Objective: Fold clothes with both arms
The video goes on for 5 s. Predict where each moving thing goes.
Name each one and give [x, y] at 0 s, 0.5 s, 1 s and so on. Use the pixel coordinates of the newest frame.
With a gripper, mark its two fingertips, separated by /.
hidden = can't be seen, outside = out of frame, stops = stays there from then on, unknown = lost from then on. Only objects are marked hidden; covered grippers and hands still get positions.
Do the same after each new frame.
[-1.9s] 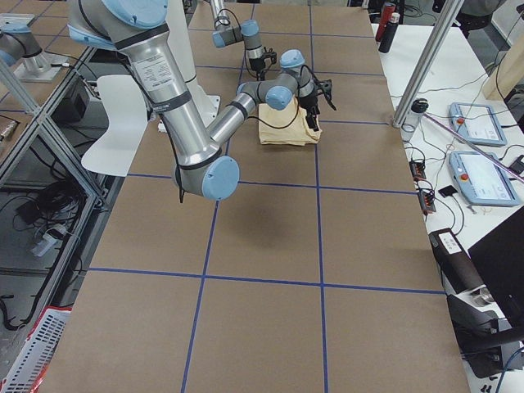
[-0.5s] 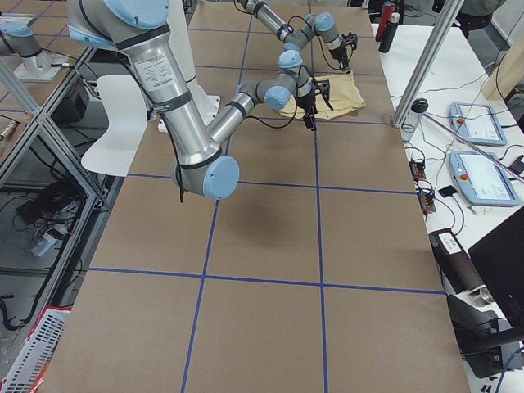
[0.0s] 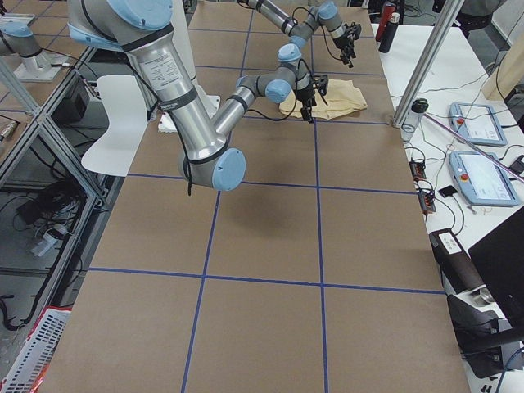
yellow shirt: [323, 98] [323, 98] [323, 98] [323, 98] [323, 98] [322, 99] [318, 103] [314, 107] [309, 111] [303, 114] [301, 115]
robot's left gripper: [355, 61]/[353, 68] [347, 52]/[343, 63] stops
robot's right gripper: [314, 108]/[312, 124] [316, 102]/[310, 115] [307, 108]/[302, 117] [302, 112]/[299, 119] [299, 113]/[296, 119] [296, 114]/[294, 117] [298, 112]/[297, 112] [289, 124]/[289, 124] [271, 127]/[271, 127] [271, 127]/[271, 128] [294, 117]/[292, 126]

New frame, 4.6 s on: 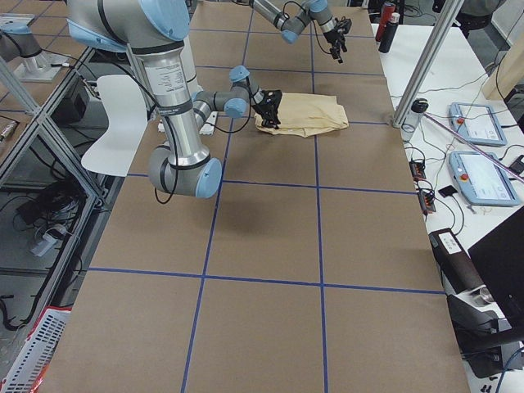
robot's right gripper: [277, 126]/[276, 129] [301, 112]/[298, 123] [315, 112]/[314, 122] [315, 111]/[315, 120] [312, 117]/[311, 120] [311, 119]/[311, 119] [309, 134]/[309, 134] [310, 137]/[310, 139] [301, 119]/[301, 123] [277, 113]/[276, 118] [277, 117]/[275, 123]

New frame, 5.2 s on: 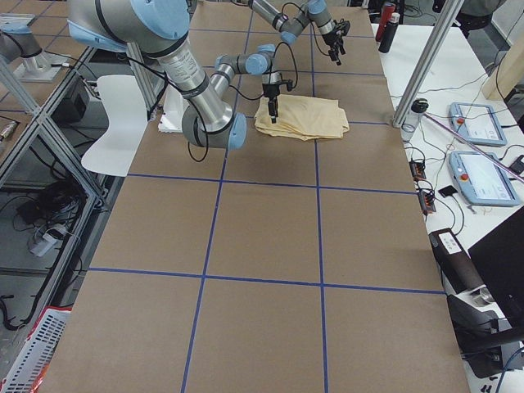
robot's right gripper: [276, 118]/[274, 124] [274, 121]/[273, 126] [273, 123]/[272, 129] [272, 130]/[272, 135] [267, 137]/[268, 144] [275, 120]/[275, 129] [280, 124]/[280, 128] stops

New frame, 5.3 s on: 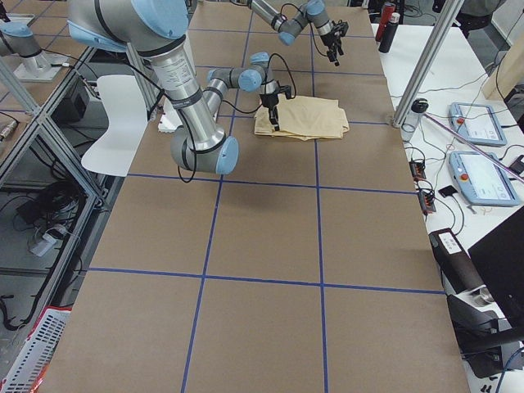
robot's left gripper: [342, 56]/[338, 67] [341, 56]/[337, 66] [322, 58]/[318, 64] [287, 78]/[286, 82] [269, 90]/[270, 93] [267, 94]/[268, 96] stops
robot's right gripper: [278, 131]/[278, 131] [281, 125]/[281, 130] [279, 117]/[278, 129] [276, 120]/[275, 133] [276, 120]/[275, 134] [275, 119]/[275, 133] [275, 119]/[275, 133] [275, 119]/[274, 133] [273, 121]/[269, 134] [278, 119]/[272, 130] [274, 119]/[267, 129]

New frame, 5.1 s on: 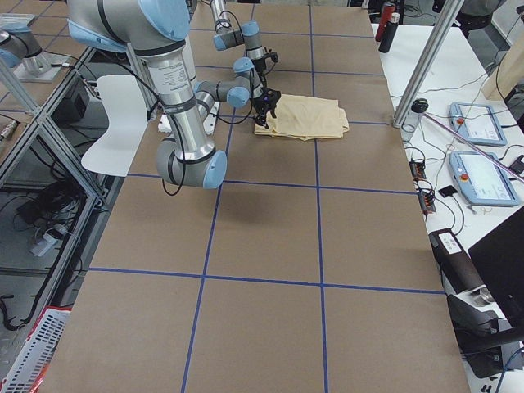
yellow shirt: [300, 117] [300, 117] [300, 117] [301, 117] [301, 117] [301, 116] [293, 115] [285, 114] [284, 115] stops
robot's left gripper: [265, 96]/[265, 96] [266, 96]/[267, 96] [267, 96]/[267, 96] [267, 96]/[267, 96] [267, 96]/[267, 96] [267, 96]/[267, 96] [266, 93]/[266, 93] [258, 85]/[258, 85] [242, 76]/[242, 76] [250, 81]/[250, 81] [277, 80]/[278, 80]
robot's right gripper: [273, 119]/[266, 129] [268, 120]/[261, 129] [266, 121]/[259, 129] [265, 121]/[259, 128] [265, 122]/[261, 126] [264, 124]/[263, 125] [266, 120]/[265, 121] [252, 109]/[252, 110] [239, 101]/[238, 102] [258, 108]/[257, 108] [281, 112]/[280, 113]

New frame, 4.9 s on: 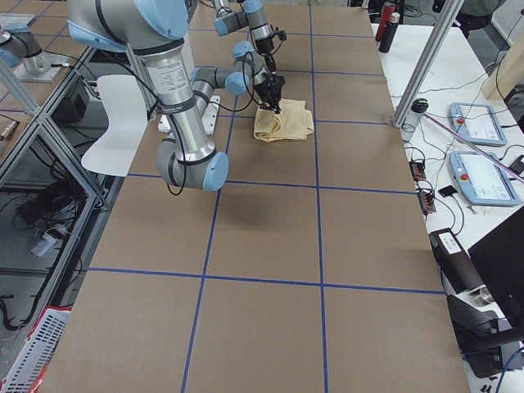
robot's left gripper: [273, 81]/[273, 81] [296, 82]/[296, 82] [303, 89]/[303, 90] [304, 90]/[305, 90] [311, 79]/[312, 84] [318, 64]/[316, 72] [326, 36]/[321, 45] [325, 5]/[320, 15] outside outside outside
robot's right gripper: [278, 113]/[277, 114] [291, 109]/[291, 110] [300, 115]/[299, 116] [306, 119]/[306, 120] [315, 112]/[310, 121] [312, 100]/[306, 114] [323, 113]/[320, 126] [328, 158]/[331, 176] [299, 218]/[301, 242] [274, 248]/[270, 275] [277, 251]/[276, 278]

